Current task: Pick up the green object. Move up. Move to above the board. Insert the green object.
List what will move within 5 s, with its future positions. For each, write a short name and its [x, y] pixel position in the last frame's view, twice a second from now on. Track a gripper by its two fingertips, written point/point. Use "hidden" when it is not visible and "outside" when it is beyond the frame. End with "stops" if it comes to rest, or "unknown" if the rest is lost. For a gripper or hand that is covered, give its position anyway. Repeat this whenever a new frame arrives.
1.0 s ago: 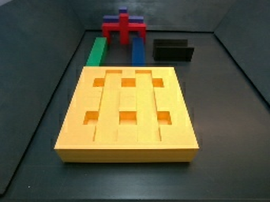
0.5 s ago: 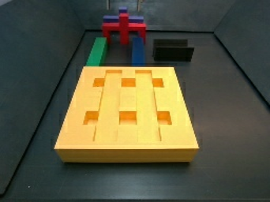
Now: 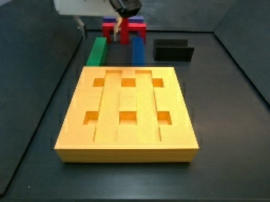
green rectangular bar: [97, 55] [97, 55] [95, 56] [94, 55] [94, 54] [92, 52] [88, 31] [84, 8] hidden hidden hidden
robot gripper: [85, 39]/[115, 41] [82, 49]/[110, 51] [85, 55]/[104, 56] [88, 54]/[102, 56] [88, 53]/[102, 55] [87, 51]/[100, 52] [83, 31]/[98, 33] [78, 9]/[94, 12] outside outside outside

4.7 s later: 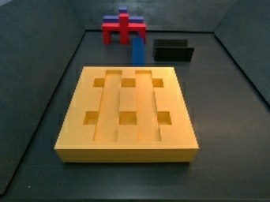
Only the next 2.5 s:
green rectangular bar: hidden hidden [125, 8] [114, 37] [101, 73] [105, 89]
robot gripper: outside outside [111, 7]/[145, 8] [102, 35]/[131, 36] [91, 70]/[113, 72] [95, 84]/[117, 85]

